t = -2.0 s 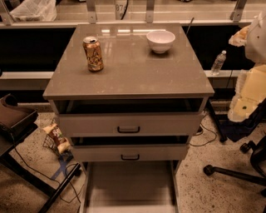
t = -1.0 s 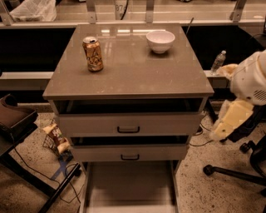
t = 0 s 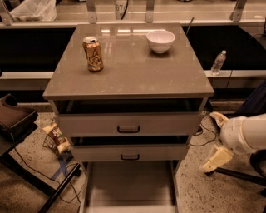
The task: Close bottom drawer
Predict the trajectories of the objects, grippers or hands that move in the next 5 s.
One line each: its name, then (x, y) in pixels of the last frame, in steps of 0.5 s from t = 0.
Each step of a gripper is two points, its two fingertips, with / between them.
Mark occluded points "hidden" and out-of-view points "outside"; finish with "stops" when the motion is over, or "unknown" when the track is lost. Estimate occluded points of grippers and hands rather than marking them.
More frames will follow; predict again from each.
robot gripper with yellowish fingers: (210, 114)/(202, 170) (212, 136)/(206, 194) (212, 145)/(206, 203) (210, 151)/(205, 206) (204, 164)/(202, 211) (200, 177)/(201, 211) (198, 193)/(199, 211) (195, 209)/(195, 211) outside outside outside

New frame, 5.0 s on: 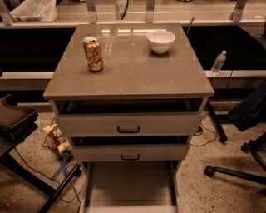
gray bottom drawer: (130, 191) (130, 191) (130, 191) (130, 189) (130, 184) (130, 179) (130, 175) (130, 172) (130, 171) stops
robot gripper with yellowish fingers: outside outside outside outside (162, 210)/(162, 211) (157, 200)/(157, 202) (151, 191)/(151, 194) (150, 185)/(150, 188) (150, 182)/(150, 184) (150, 181)/(150, 183) (150, 178)/(150, 181)

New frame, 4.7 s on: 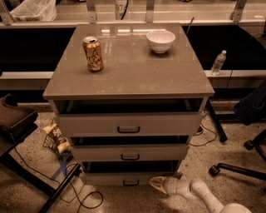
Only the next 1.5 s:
robot gripper with yellowish fingers: (150, 180)/(150, 183) (150, 177)/(150, 180) (150, 175)/(150, 177) (150, 173)/(150, 175)

